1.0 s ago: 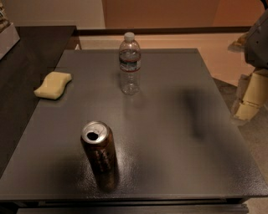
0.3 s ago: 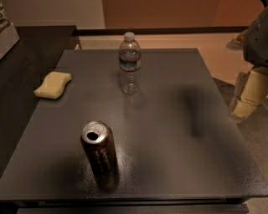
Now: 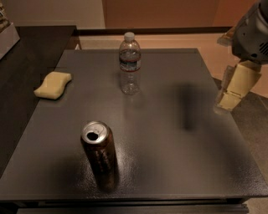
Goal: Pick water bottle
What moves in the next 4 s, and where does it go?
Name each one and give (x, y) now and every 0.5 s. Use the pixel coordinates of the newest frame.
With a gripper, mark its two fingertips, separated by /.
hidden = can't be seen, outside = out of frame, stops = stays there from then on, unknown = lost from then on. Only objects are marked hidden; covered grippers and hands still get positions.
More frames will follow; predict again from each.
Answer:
clear plastic water bottle: (130, 65) (130, 65) (130, 65) (130, 65) (130, 65) (130, 65) (130, 62) (131, 58) (134, 45)
robot gripper: (220, 110)/(219, 42) (190, 100)/(197, 38) (163, 92)/(178, 37) (144, 86)/(160, 37) (130, 79)/(145, 41) (125, 76)/(137, 46) (124, 69)/(134, 47) (126, 60)/(132, 45) (129, 46)/(135, 33)

